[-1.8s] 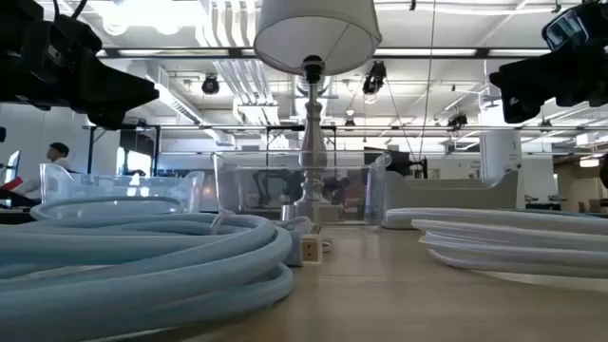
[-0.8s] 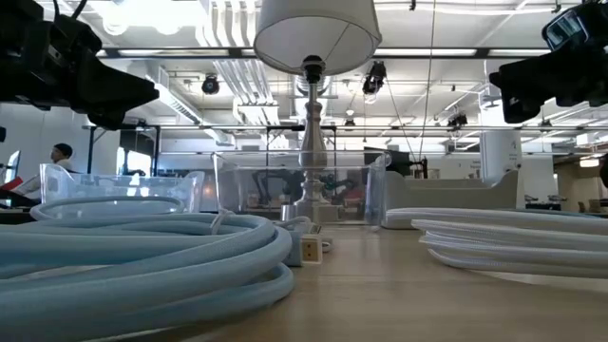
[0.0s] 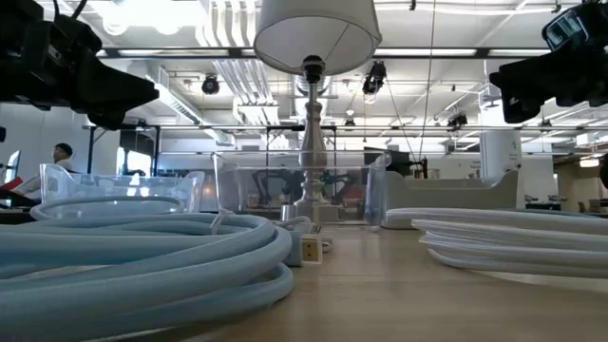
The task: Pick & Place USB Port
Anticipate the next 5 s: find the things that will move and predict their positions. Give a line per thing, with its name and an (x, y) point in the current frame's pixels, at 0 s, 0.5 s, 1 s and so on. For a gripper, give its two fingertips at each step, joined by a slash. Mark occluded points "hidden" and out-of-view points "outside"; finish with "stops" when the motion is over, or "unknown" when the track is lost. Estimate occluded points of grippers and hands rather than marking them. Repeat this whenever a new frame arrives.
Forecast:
robot's left gripper: (157, 106)/(153, 101) (157, 106)/(153, 101) (157, 106)/(153, 101) (157, 106)/(153, 101) (157, 106)/(153, 101) (157, 106)/(153, 101) (157, 106)/(153, 101) (157, 106)/(153, 101) (157, 105)/(153, 101) (161, 108)/(160, 105) (165, 83)/(162, 73)

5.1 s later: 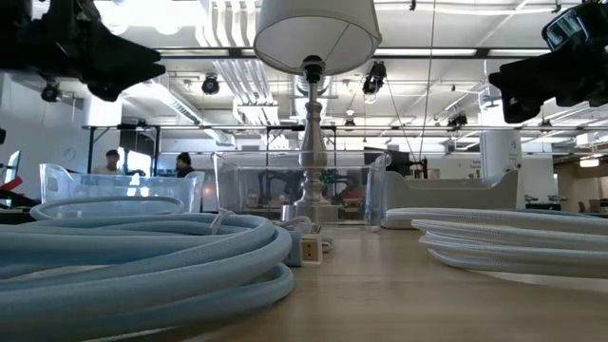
robot's left gripper: (168, 78)/(165, 69) (168, 107)/(160, 98) (147, 140)/(134, 128) (141, 155)/(123, 145) (143, 159)/(122, 144) (155, 172)/(142, 154) (152, 225)/(149, 218) (159, 222)/(162, 212) (168, 232)/(171, 224) (145, 219)/(142, 213) (153, 229)/(149, 225)
robot's right gripper: (498, 74)/(490, 80) (497, 74)/(491, 79) (498, 74)/(490, 79) (498, 74)/(490, 77) (500, 12)/(492, 19) outside (402, 59)/(399, 67) (384, 87)/(382, 92) stops

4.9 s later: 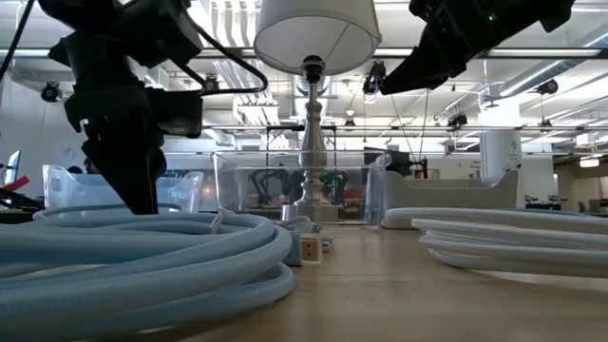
light blue coiled cable: (109, 218) (128, 212) (147, 186) (150, 130) (135, 118) (135, 158) (134, 181) (134, 188) stops
robot's left gripper: (153, 224)/(149, 219) (153, 237)/(148, 236) (178, 191)/(178, 189) (162, 123)/(162, 121) (144, 140)/(145, 142) (145, 180)/(145, 183) (136, 192)/(134, 199) (147, 172)/(145, 182) (156, 162)/(152, 167) (184, 146)/(178, 137) (212, 125)/(193, 104)
robot's right gripper: (383, 87)/(382, 92) (385, 89)/(383, 94) (385, 90)/(383, 94) (385, 90)/(383, 94) (385, 90)/(383, 94) (386, 91)/(383, 94) (386, 92)/(383, 95) (386, 92)/(383, 95) (389, 99)/(386, 101) (406, 106)/(398, 113) (412, 130)/(404, 134)

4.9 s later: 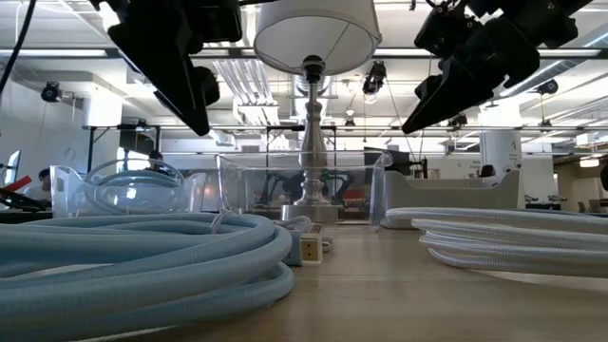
light blue coiled USB cable: (143, 271) (143, 270) (143, 270) (144, 264) (149, 220) (154, 135) (142, 115) (128, 154) (122, 178) (120, 186) (120, 189)
robot's left gripper: (205, 131)/(192, 112) (218, 133)/(194, 106) (229, 184)/(214, 168) (221, 245)/(194, 243) (181, 229)/(175, 228) (165, 89)/(163, 89) (139, 75)/(140, 78) (119, 114)/(121, 118) (101, 145)/(104, 151) (117, 127)/(124, 138) (195, 88)/(203, 92)
robot's right gripper: (412, 126)/(404, 131) (413, 136)/(404, 140) stops

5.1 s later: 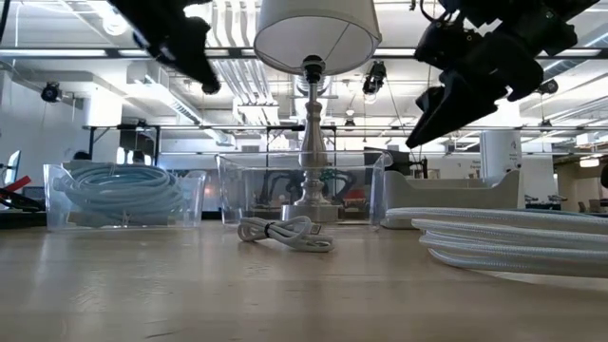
light blue coiled cable: (540, 221) (540, 221) (540, 221) (535, 215) (513, 212) (491, 198) (444, 134) (401, 108) (360, 94) (326, 83) (317, 82)
robot's left gripper: (211, 80)/(219, 83) (230, 75)/(238, 79) (233, 83)/(241, 87) (244, 89)/(247, 91) (251, 97)/(251, 97) (257, 97)/(258, 97) (258, 106)/(258, 103) (290, 70)/(292, 57) (289, 73)/(293, 59) (288, 74)/(290, 70) (281, 83)/(282, 82)
robot's right gripper: (417, 142)/(409, 146) (446, 180)/(447, 189) (470, 194)/(475, 203) (472, 230)/(478, 234) (452, 244)/(458, 246) (470, 209)/(470, 209) (433, 114)/(433, 114) (367, 77)/(367, 77) (315, 88)/(315, 88) (313, 97)/(313, 95) (333, 101)/(334, 93)

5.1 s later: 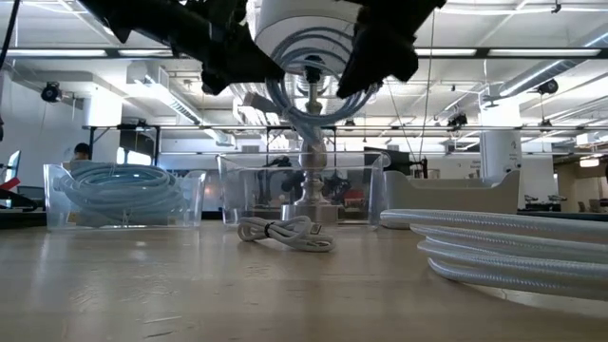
light blue coiled cable: (315, 82) (257, 73) (171, 103) (151, 141) (140, 152) (143, 166) stops
robot's left gripper: (279, 77)/(280, 76) (223, 65)/(223, 63) (142, 83)/(143, 81) (125, 134)/(126, 133) (111, 149)/(114, 148) (112, 128)/(115, 130) (177, 96)/(175, 92) (231, 132)/(218, 129) (259, 198)/(242, 202) (255, 218)/(234, 224) (261, 232)/(254, 235)
robot's right gripper: (342, 93)/(344, 85) (385, 62)/(387, 61) (401, 57)/(403, 60) (399, 68)/(400, 69) (397, 65)/(399, 66) (394, 59)/(395, 60) (394, 59)/(396, 62) (394, 62)/(397, 64) (396, 65)/(398, 68) (399, 74)/(401, 76) (402, 82)/(404, 83)

